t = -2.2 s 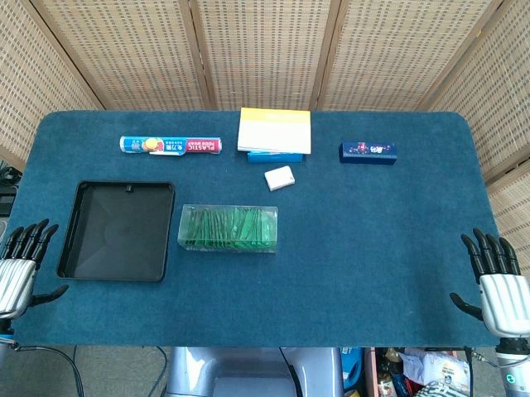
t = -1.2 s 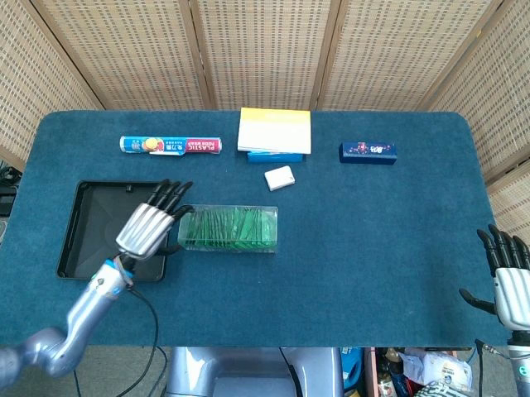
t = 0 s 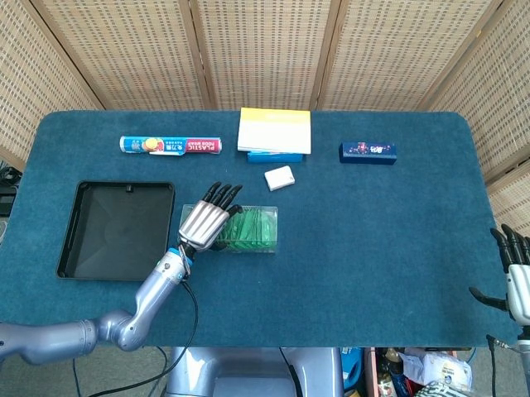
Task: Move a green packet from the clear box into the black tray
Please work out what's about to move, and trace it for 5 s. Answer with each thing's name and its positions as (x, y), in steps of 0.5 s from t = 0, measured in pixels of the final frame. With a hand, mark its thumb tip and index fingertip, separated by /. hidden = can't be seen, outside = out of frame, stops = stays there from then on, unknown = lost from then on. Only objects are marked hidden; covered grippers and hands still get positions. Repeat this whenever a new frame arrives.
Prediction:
left robot hand: (226, 245)/(242, 210) (225, 235)/(238, 201) (219, 222)/(229, 190) (212, 203)/(218, 174) (205, 196)/(208, 170) (200, 191)/(204, 183) (197, 191)/(202, 175) (198, 194)/(206, 155) (213, 210)/(224, 179) (228, 236)/(239, 224) (231, 237)/(239, 228)

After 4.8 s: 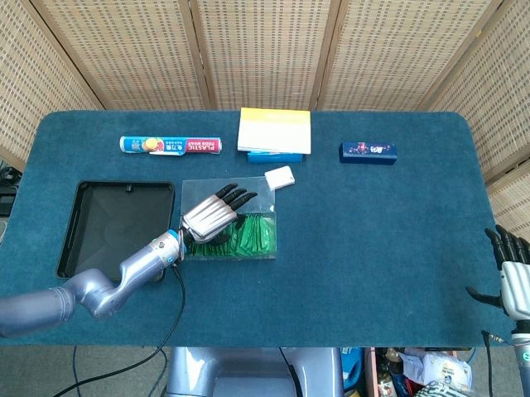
green packet: (234, 235) (234, 235) (234, 235) (234, 235) (234, 235) (234, 235) (234, 235) (234, 235) (235, 236) (231, 230) (208, 212)
left robot hand: (229, 237)/(238, 227) (234, 238)/(242, 229) (230, 237)/(238, 229) (230, 237)/(237, 229) (228, 236)/(234, 229) (229, 238)/(234, 231) (230, 240)/(234, 233) (231, 240)/(234, 234) (232, 237)/(234, 232) (224, 228)/(228, 222) (197, 215)/(200, 208)

